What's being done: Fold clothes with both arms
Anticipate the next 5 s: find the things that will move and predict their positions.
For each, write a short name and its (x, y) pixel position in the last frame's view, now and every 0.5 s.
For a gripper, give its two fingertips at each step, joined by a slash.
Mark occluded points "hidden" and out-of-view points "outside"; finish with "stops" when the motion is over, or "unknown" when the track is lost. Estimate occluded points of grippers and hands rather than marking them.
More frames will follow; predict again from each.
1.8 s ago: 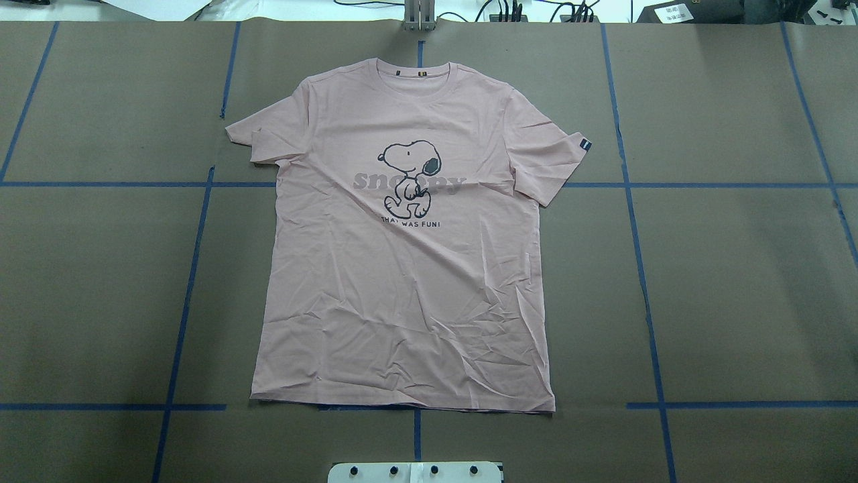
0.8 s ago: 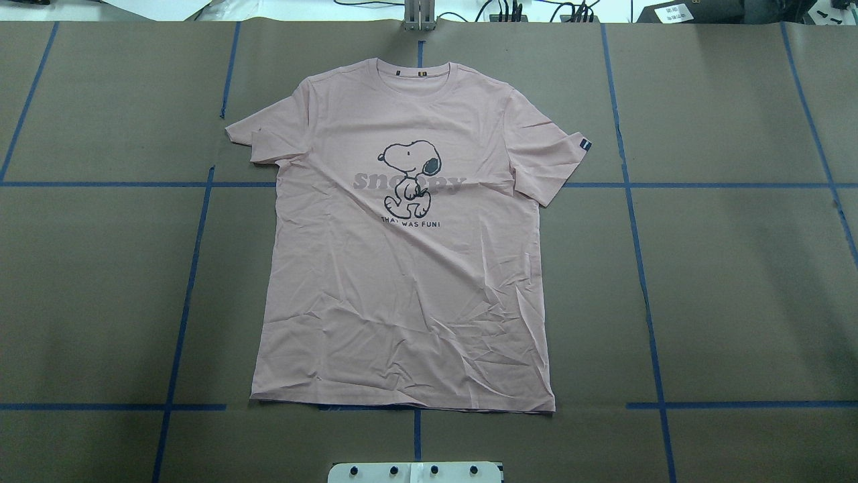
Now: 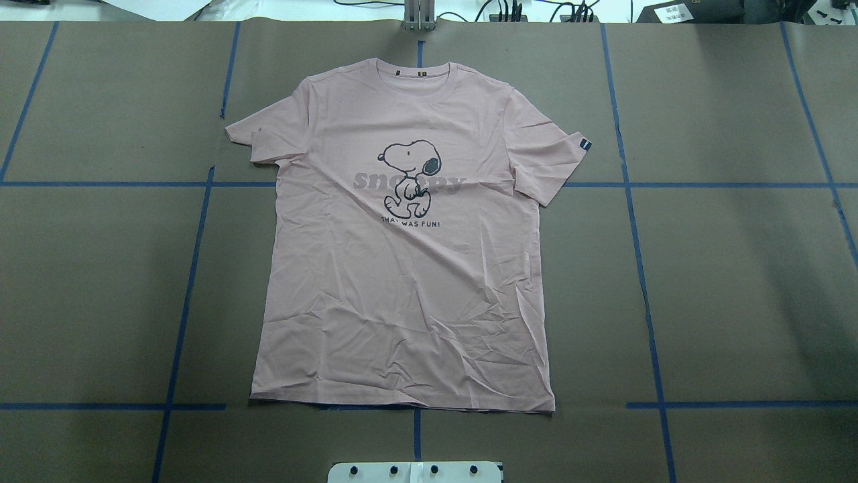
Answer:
robot's right gripper: outside (755, 71)/(803, 67) (636, 99)/(672, 100) (581, 140)/(608, 141) (576, 150)/(602, 151) (572, 144)/(597, 144) (572, 144)/(597, 144) (571, 148)/(595, 148) (573, 147)/(588, 147) (573, 138)/(574, 138) (516, 142)/(517, 143)

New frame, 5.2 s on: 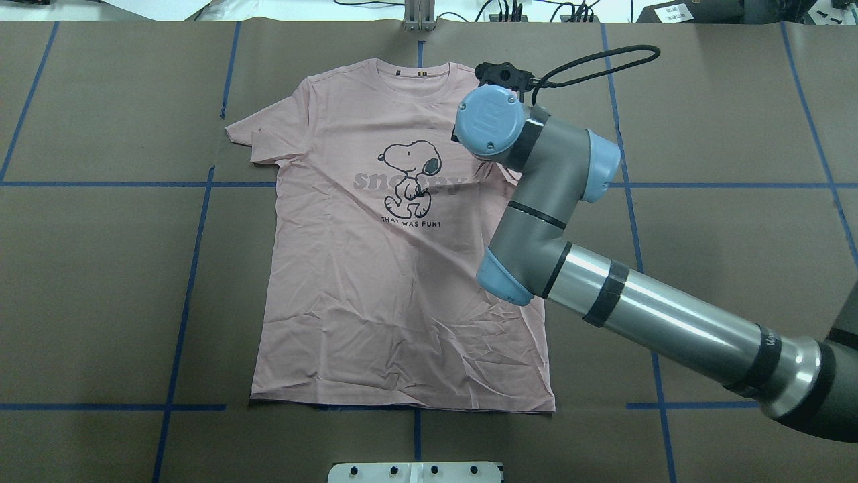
robot's left gripper: outside outside outside outside (20, 72)/(65, 84) (141, 76)/(175, 77) (208, 103)/(238, 102) (222, 118)/(249, 118) (221, 124)/(247, 124) (222, 129)/(245, 129) (231, 128)/(241, 128)
robot's right gripper: (489, 147)/(491, 147) (473, 150)/(474, 150) (465, 140)/(467, 141) (446, 106)/(481, 113) (544, 56)/(595, 56) (643, 47)/(693, 43) (650, 49)/(700, 44) stops

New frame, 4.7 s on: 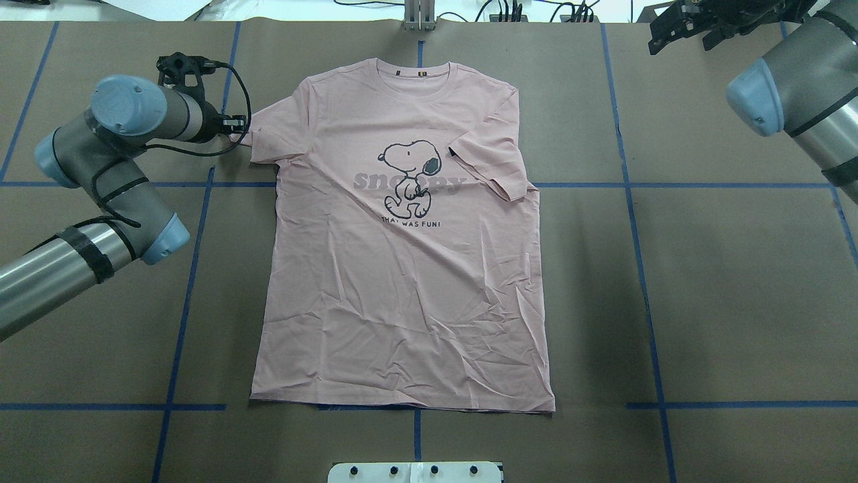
robot's left gripper: (223, 128)/(245, 129) (236, 128)/(237, 128) (250, 116)/(250, 116) (303, 98)/(304, 98) (337, 108)/(338, 108) (327, 111)/(358, 111) (281, 153)/(332, 156) (268, 268)/(320, 267) (265, 372)/(307, 364) (252, 392)/(286, 385) (251, 394)/(283, 388)
robot's right gripper: (652, 51)/(702, 46) (652, 51)/(702, 47) (653, 51)/(703, 47) (653, 51)/(703, 47) (653, 52)/(704, 47) (635, 62)/(685, 59) (562, 160)/(614, 166) (516, 307)/(565, 318) (508, 355)/(554, 366) stops

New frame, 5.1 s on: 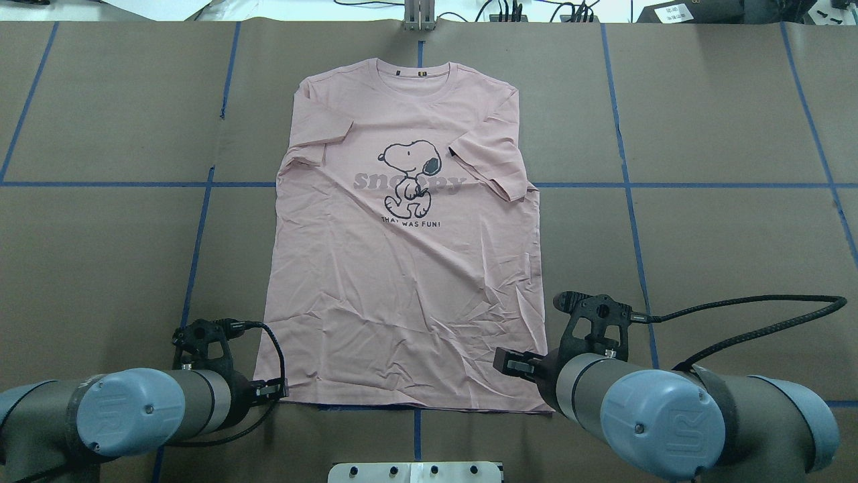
robot's left gripper: (252, 394)/(283, 388) (254, 394)/(283, 389) (256, 392)/(280, 387) (268, 388)/(269, 388) (274, 386)/(276, 386) stops
robot's right gripper: (507, 356)/(554, 368) (506, 356)/(554, 367) (507, 356)/(555, 367) (508, 359)/(553, 370) (523, 371)/(551, 378) (526, 381)/(559, 389) (534, 389)/(565, 397) (537, 395)/(568, 402) (537, 400)/(566, 406) (535, 404)/(564, 411) (535, 406)/(559, 411)

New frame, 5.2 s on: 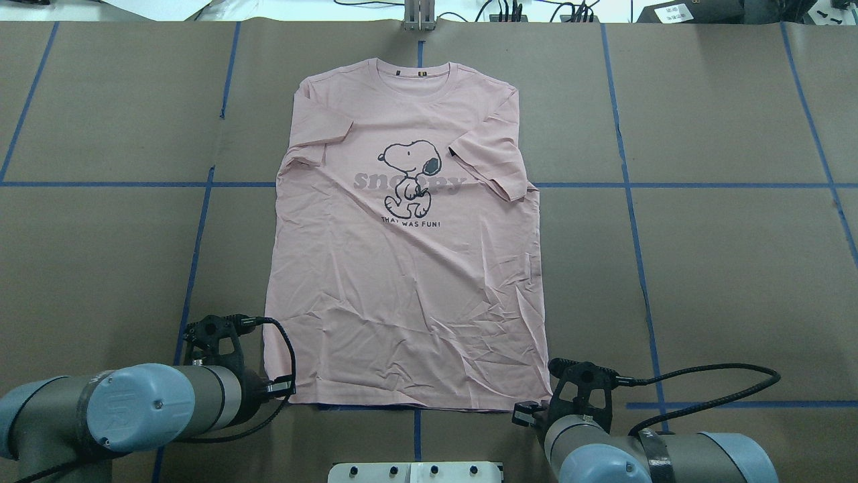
pink Snoopy T-shirt: (405, 243) (405, 243) (405, 252) (407, 276) (405, 254) (398, 203) stops
robot's left gripper: (278, 387)/(280, 387) (281, 387)/(282, 386) (268, 400)/(269, 400) (231, 380)/(233, 379) (256, 232)/(257, 232) (249, 157)/(250, 157) (260, 148)/(261, 148) (263, 144)/(264, 144) (259, 144)/(260, 144) (261, 143)/(262, 143) (257, 145)/(276, 146)
robot's right gripper: (539, 406)/(554, 409) (545, 400)/(545, 400) (559, 393)/(559, 393) (595, 395)/(595, 395) (567, 283)/(568, 283) (533, 177)/(534, 177) (509, 140)/(509, 140) (495, 126)/(495, 126) (507, 115)/(507, 115) (519, 114)/(519, 114) (514, 117)/(524, 118)

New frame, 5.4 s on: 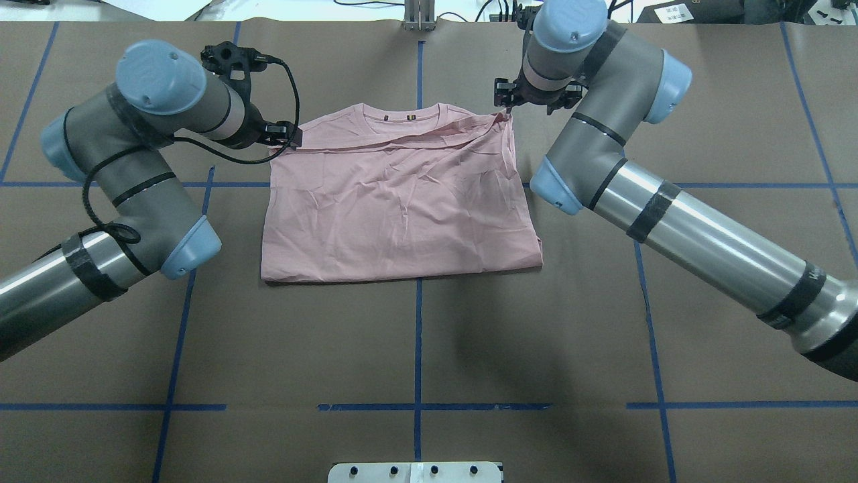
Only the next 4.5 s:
pink Snoopy T-shirt: (398, 197) (398, 197) (398, 197) (398, 197) (398, 197) (398, 197) (384, 185) (350, 164) (317, 148) (308, 145)
robot's left gripper: (250, 143)/(291, 146) (228, 218)/(274, 219) (253, 263)/(279, 261) (257, 263)/(283, 260) (262, 262)/(286, 259) (272, 260)/(273, 260) (234, 203)/(234, 203) (206, 109)/(207, 109) (179, 58)/(183, 59) (148, 43)/(186, 56)
robot's right gripper: (512, 111)/(548, 112) (558, 134)/(606, 134) (563, 143)/(612, 142) (562, 144)/(611, 143) (561, 144)/(611, 143) (561, 143)/(610, 142) (560, 143)/(609, 142) (560, 142)/(609, 141) (559, 137)/(608, 137) (477, 105)/(518, 113)

